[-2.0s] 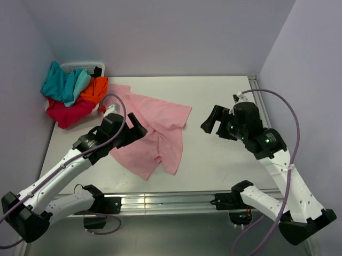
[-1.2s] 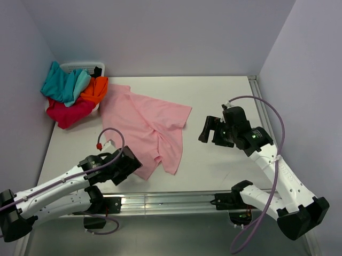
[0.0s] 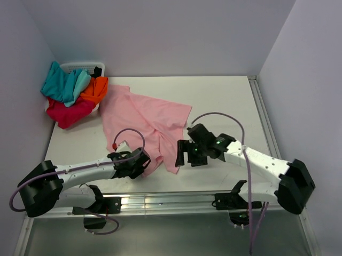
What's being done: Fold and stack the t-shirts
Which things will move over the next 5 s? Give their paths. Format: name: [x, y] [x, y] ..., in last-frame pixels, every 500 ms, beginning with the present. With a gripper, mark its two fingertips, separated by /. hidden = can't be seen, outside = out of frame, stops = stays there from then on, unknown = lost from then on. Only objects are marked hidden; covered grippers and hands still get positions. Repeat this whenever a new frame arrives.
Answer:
pink t-shirt: [145, 129] [145, 128] [146, 127] [155, 127] [172, 139] [171, 108] [173, 85] [179, 114] [184, 128] [185, 106] [171, 94]
robot's left gripper: [142, 171]/[142, 171] [140, 171]/[140, 171] [137, 170]/[137, 170] [135, 135]/[135, 135] [116, 94]/[116, 94] [117, 43]/[117, 43] [100, 56]/[100, 56] [126, 151]/[126, 151] [131, 159]/[131, 159] [138, 62]/[138, 62] [110, 69]/[110, 69]
robot's right gripper: [176, 164]/[191, 164] [168, 169]/[182, 170] [173, 172]/[173, 172] [209, 133]/[209, 133] [244, 114]/[244, 114] [226, 60]/[226, 60] [238, 91]/[238, 91] [223, 144]/[223, 144] [222, 157]/[222, 157] [217, 62]/[217, 62] [231, 73]/[231, 73]

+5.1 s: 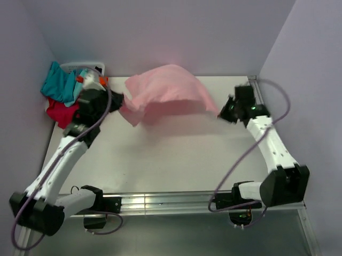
pink t-shirt: [168, 91] [177, 122] [176, 124] [172, 129] [171, 129] [168, 124] [166, 119] stops
robot's left gripper: [123, 95]/[123, 95] [132, 150]/[132, 150] [133, 155]/[133, 155] [122, 150]/[137, 139] [131, 133]/[135, 131] [129, 127]/[136, 124] [119, 108]/[135, 99] [112, 159]/[126, 149] [118, 164]/[131, 153] [129, 161]/[129, 161] [131, 148]/[131, 148]
robot's right gripper: [219, 115]/[219, 115] [215, 154]/[215, 154] [211, 152]/[222, 159] [218, 138]/[231, 148] [216, 140]/[216, 140] [213, 120]/[213, 120] [215, 106]/[229, 115] [219, 138]/[235, 148] [221, 139]/[237, 148] [221, 142]/[234, 149] [216, 150]/[226, 157]

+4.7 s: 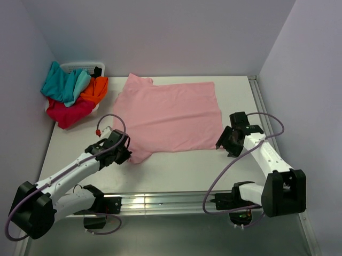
pink t-shirt: [166, 118] [166, 118] [166, 117] [166, 117] [167, 117] [172, 119] [172, 114] stops
robot's left gripper: [130, 155]/[130, 155] [130, 149]/[130, 149] [130, 151]/[130, 151] [130, 151]/[130, 151] [131, 149]/[131, 149] [127, 147]/[127, 147] [127, 127]/[127, 127] [121, 101]/[133, 91] [130, 115]/[131, 114] [139, 125]/[139, 125] [138, 125]/[138, 125]
robot's right gripper: [217, 148]/[228, 155] [216, 151]/[226, 158] [216, 146]/[225, 153] [221, 145]/[228, 151] [226, 149]/[226, 149] [230, 153]/[230, 153] [229, 132]/[229, 132] [218, 100]/[231, 110] [229, 117]/[229, 117] [232, 123]/[232, 123] [235, 125]/[235, 125]

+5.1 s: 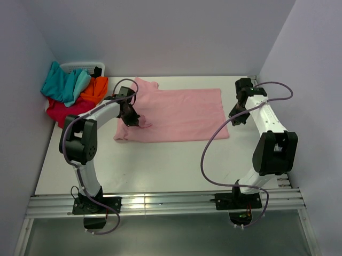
pink t-shirt: [170, 114] [172, 112] [176, 108] [176, 108] [176, 108] [176, 108] [176, 108] [177, 106] [178, 104] [178, 114] [176, 118]
robot's left gripper: [138, 125]/[138, 125] [138, 128]/[138, 128] [142, 120]/[142, 120] [149, 93]/[160, 83] [121, 114]/[135, 104] [111, 122]/[125, 112] [112, 131]/[123, 121] [120, 124]/[122, 123] [122, 121]/[122, 121] [123, 135]/[123, 135] [112, 120]/[127, 109]
robot's right gripper: [235, 125]/[235, 125] [235, 126]/[235, 126] [239, 125]/[239, 125] [235, 123]/[241, 126] [223, 121]/[223, 121] [211, 125]/[211, 125] [211, 129]/[211, 129] [211, 131]/[211, 131] [217, 126]/[217, 126] [225, 137]/[225, 137] [226, 110]/[241, 121]

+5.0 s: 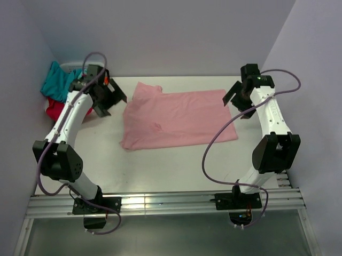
robot's left gripper: [111, 114]/[126, 102] [126, 91]/[134, 80] [135, 85]/[142, 75] [143, 87]/[151, 78] [126, 84]/[133, 74] [137, 84]/[145, 76] [142, 85]/[143, 84] [142, 87]/[142, 87] [143, 95]/[143, 95] [150, 102]/[150, 102] [151, 106]/[151, 106]
robot's right gripper: [226, 107]/[241, 118] [226, 118]/[241, 128] [232, 123]/[248, 135] [233, 127]/[249, 140] [233, 134]/[249, 147] [233, 134]/[249, 146] [232, 136]/[248, 147] [227, 115]/[242, 125] [214, 91]/[227, 99] [223, 80]/[233, 90] [215, 82]/[222, 91]

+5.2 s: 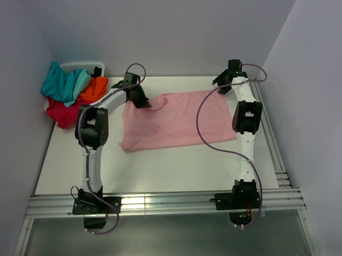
pink t-shirt: [177, 120] [177, 120] [180, 119] [183, 120] [182, 125] [182, 126] [182, 126] [182, 127] [182, 129] stops
robot's left gripper: [151, 106]/[151, 106] [149, 108]/[149, 108] [137, 88]/[137, 88] [135, 97]/[135, 97] [135, 122]/[135, 122] [128, 120]/[142, 112] [146, 115]/[154, 110] [159, 119]/[168, 115] [158, 127]/[165, 125] [149, 142]/[157, 141] [156, 115]/[156, 115]
robot's right gripper: [213, 85]/[218, 92] [216, 92]/[216, 92] [223, 87]/[223, 87] [227, 91]/[227, 91] [232, 113]/[232, 113] [232, 110]/[243, 122] [233, 119]/[246, 132] [232, 125]/[245, 138] [232, 131]/[245, 144] stops

